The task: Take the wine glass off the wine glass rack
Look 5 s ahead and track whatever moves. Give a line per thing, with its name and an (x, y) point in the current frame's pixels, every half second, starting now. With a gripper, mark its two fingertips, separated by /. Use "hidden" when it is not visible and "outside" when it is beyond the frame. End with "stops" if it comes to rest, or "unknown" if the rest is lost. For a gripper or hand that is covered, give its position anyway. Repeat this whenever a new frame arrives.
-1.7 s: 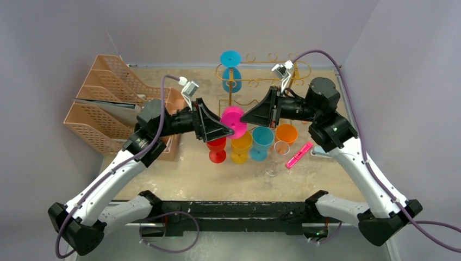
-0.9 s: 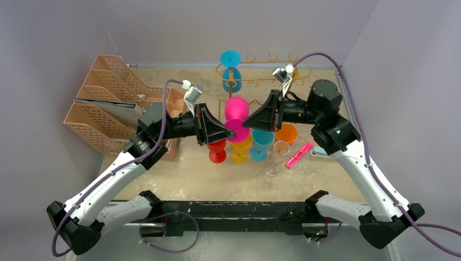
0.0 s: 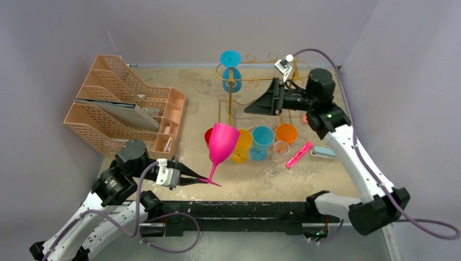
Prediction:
magenta wine glass: (222, 148) (225, 151) (228, 153) (229, 153) (233, 152) (240, 155) (248, 164) (251, 164) stops
robot's left gripper: (209, 180)/(208, 181) (210, 181)/(209, 182) (211, 181)/(211, 182) (212, 178)/(211, 182) (213, 162)/(208, 189) (182, 124)/(201, 144) (180, 124)/(202, 137) (179, 127)/(201, 140) stops
robot's right gripper: (244, 110)/(247, 110) (230, 129)/(230, 129) (227, 141)/(227, 141) (230, 143)/(230, 143) (233, 145)/(233, 145) (237, 161)/(237, 161) (242, 175)/(242, 175) (244, 170)/(244, 170) stops

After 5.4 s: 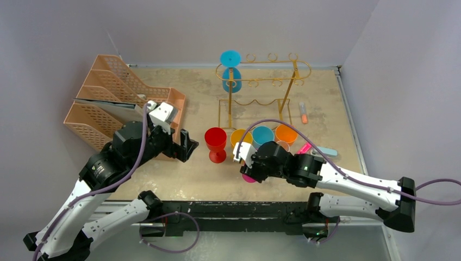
blue wine glass: (231, 72) (231, 72) (231, 72) (231, 72) (231, 72) (231, 72) (233, 70) (238, 64) (238, 60) (235, 55) (236, 51)
robot's left gripper: (176, 130)/(198, 142) (181, 131)/(203, 143) stops
robot's right gripper: (245, 172)/(249, 162) (238, 132)/(254, 116) (240, 84)/(256, 81) (235, 58)/(245, 59) (235, 56)/(242, 57) (238, 54)/(243, 56) (235, 57)/(237, 58) (237, 52)/(237, 52) (239, 44)/(239, 44) (237, 41)/(237, 41) (239, 37)/(239, 37)

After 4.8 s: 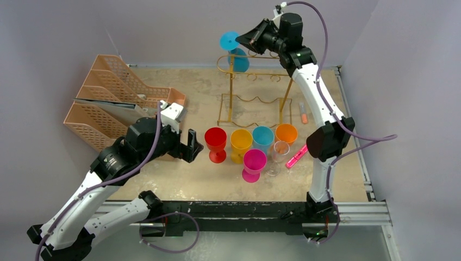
blue wine glass: (235, 53) (238, 48) (244, 47) (246, 41) (243, 32) (243, 39) (242, 54) (233, 94) (226, 111) (220, 120) (217, 121)
robot's left gripper: (182, 135)/(202, 146) (181, 135)/(202, 147) (181, 135)/(202, 147) (182, 136)/(203, 147) (183, 136)/(203, 147) (187, 135)/(206, 147) (187, 133)/(206, 145) (200, 129)/(213, 144) (212, 128)/(220, 139) (220, 134)/(222, 135) (220, 137)/(221, 137)
robot's right gripper: (238, 39)/(238, 39) (240, 35)/(240, 35) (243, 36)/(243, 36) (248, 33)/(248, 33) (245, 26)/(245, 26) (242, 43)/(242, 43) (245, 55)/(245, 55) (241, 93)/(241, 93) (228, 118)/(228, 118) (227, 123)/(227, 123) (227, 131)/(228, 129)

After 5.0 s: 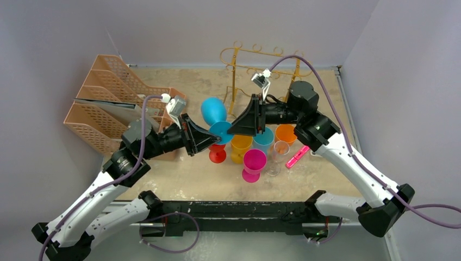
blue wine glass: (217, 120) (221, 125) (224, 130) (221, 139) (222, 149) (226, 152) (228, 154) (225, 168) (224, 164) stops
robot's left gripper: (220, 136)/(221, 137) (225, 141)/(225, 142) (218, 159)/(218, 160) (211, 170)/(211, 171) (207, 181)/(206, 182) (207, 182)/(207, 183) (209, 168)/(204, 191) (179, 142)/(190, 171) (176, 126)/(198, 138) (168, 128)/(192, 137) (172, 123)/(196, 134)
robot's right gripper: (227, 131)/(228, 128) (229, 138)/(229, 138) (236, 146)/(238, 133) (236, 130)/(244, 121) (227, 121)/(230, 120) (223, 138)/(223, 138) (228, 143)/(228, 143) (221, 168)/(221, 168) (220, 172)/(220, 172) (220, 171)/(221, 164) (222, 158)/(229, 142)

